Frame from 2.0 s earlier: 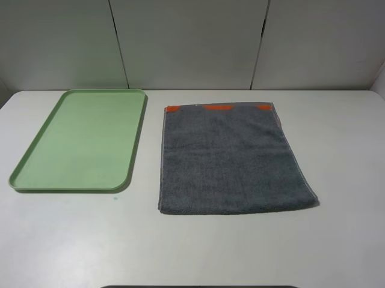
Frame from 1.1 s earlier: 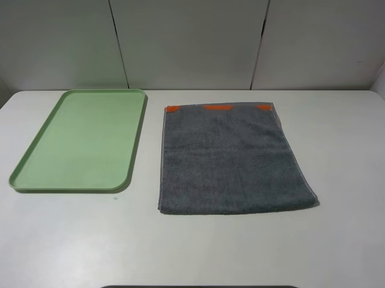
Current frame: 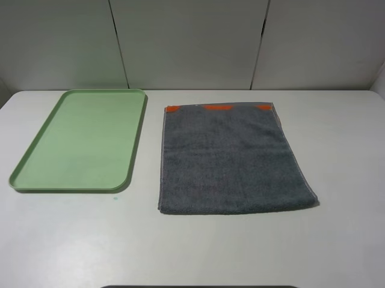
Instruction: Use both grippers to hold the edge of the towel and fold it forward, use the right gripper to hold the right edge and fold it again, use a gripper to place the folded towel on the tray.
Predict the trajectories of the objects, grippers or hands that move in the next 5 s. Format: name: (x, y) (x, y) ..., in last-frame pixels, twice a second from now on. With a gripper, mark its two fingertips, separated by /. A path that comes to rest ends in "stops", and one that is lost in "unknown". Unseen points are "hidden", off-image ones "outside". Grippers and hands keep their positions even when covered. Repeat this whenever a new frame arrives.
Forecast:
left gripper: outside outside outside outside outside (49, 229)/(48, 163) (62, 223)/(62, 160) (84, 212)/(86, 153) (104, 203)/(108, 147) (115, 198)/(121, 145) (126, 194)/(133, 143)
right gripper: outside outside outside outside outside (339, 191)/(369, 130) (333, 194)/(356, 134) (322, 198)/(331, 141) (313, 202)/(311, 146) stops

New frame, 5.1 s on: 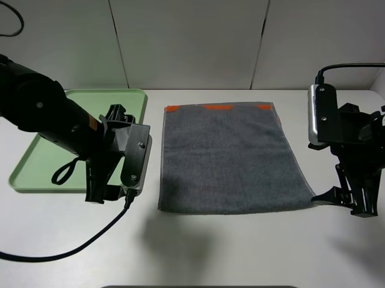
left gripper: (129, 193)/(137, 142) (137, 195)/(148, 146) (151, 216)/(165, 165) (158, 225)/(174, 175) (161, 222)/(175, 173) (162, 222)/(176, 172) (162, 222)/(175, 172) (161, 222)/(175, 173) (158, 219)/(168, 182) (159, 213)/(166, 189) (161, 208)/(165, 194)
right gripper: (311, 200)/(308, 146) (311, 200)/(308, 146) (311, 200)/(308, 146) (311, 201)/(308, 148) (311, 209)/(307, 156) (303, 216)/(300, 168) (297, 220)/(295, 173) (294, 222)/(292, 176) (292, 218)/(291, 181) (293, 213)/(292, 188) (294, 209)/(294, 194)

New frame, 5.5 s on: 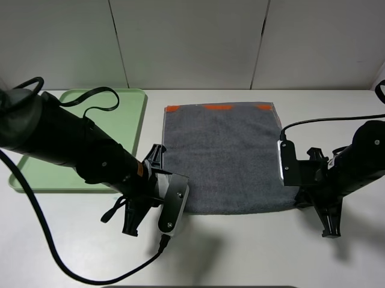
grey towel with orange marks: (229, 161) (229, 160) (229, 158) (231, 156) (235, 154) (240, 154) (245, 157) (247, 158) (246, 160) (236, 156) (230, 153)
left gripper: (164, 202)/(165, 199) (164, 202)/(165, 199) (164, 191)/(165, 188) (162, 184)/(163, 181) (160, 176)/(162, 173) (159, 167)/(159, 163) (164, 160)/(164, 156) (166, 158)/(167, 153) (172, 142)/(172, 138) (162, 122)/(162, 118) (156, 122)/(156, 118)
right gripper: (295, 204)/(295, 200) (296, 202)/(296, 197) (298, 197)/(298, 193) (306, 189)/(307, 184) (316, 182)/(317, 177) (329, 178)/(330, 174) (343, 176)/(344, 171) (343, 176)/(345, 170) (332, 161)/(333, 157) (310, 139)/(311, 135) (294, 124)/(296, 121)

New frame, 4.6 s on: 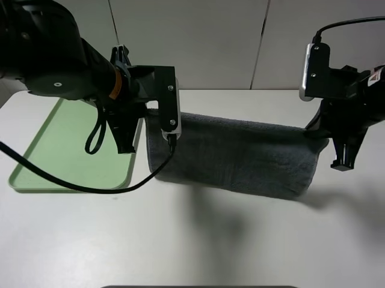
grey towel with orange marks: (233, 154) (229, 152) (230, 150) (230, 146) (230, 153) (230, 160) stops
left gripper: (158, 116)/(158, 113) (156, 123)/(156, 120) (164, 113)/(164, 109) (167, 108)/(167, 104) (160, 114)/(164, 92) (153, 121)/(162, 80) (154, 123)/(163, 78) (157, 124)/(164, 76) stops
right gripper: (303, 133)/(304, 129) (291, 122)/(293, 118) (289, 118)/(291, 115) (289, 113)/(291, 110) (285, 116)/(291, 92) (280, 116)/(292, 73) (277, 111)/(294, 66) (277, 111)/(294, 66) (277, 112)/(294, 67) (277, 111)/(297, 68) (277, 107)/(306, 71)

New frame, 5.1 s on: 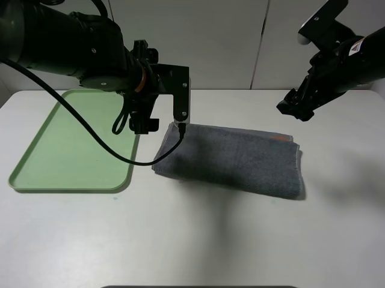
left gripper: (159, 123)/(163, 76) (164, 122)/(168, 74) (165, 122)/(169, 74) (166, 122)/(169, 74) (167, 122)/(170, 74) (167, 122)/(170, 74) (167, 122)/(170, 74) (168, 121)/(171, 74) (175, 117)/(159, 80) (182, 112)/(140, 91) (178, 122)/(126, 110)
right gripper: (277, 107)/(308, 72) (307, 98)/(328, 82) outside outside outside outside outside outside outside outside outside

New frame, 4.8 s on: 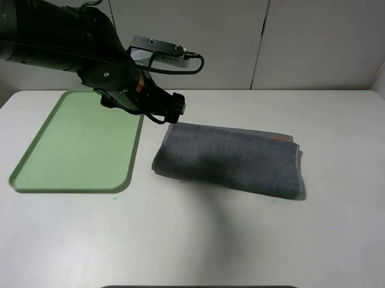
grey towel with orange marks: (230, 160) (230, 160) (230, 160) (230, 160) (230, 160) (230, 160) (229, 159) (228, 159) (224, 159) (206, 156) (186, 152)
left gripper: (179, 117)/(125, 104) (176, 130)/(128, 120) (188, 141)/(145, 133) (187, 149)/(148, 143) (187, 157)/(151, 152) (185, 159)/(157, 154) (178, 155)/(169, 153) (177, 153)/(172, 152) (173, 150)/(168, 149) (156, 139)/(151, 138) (139, 125)/(135, 124)

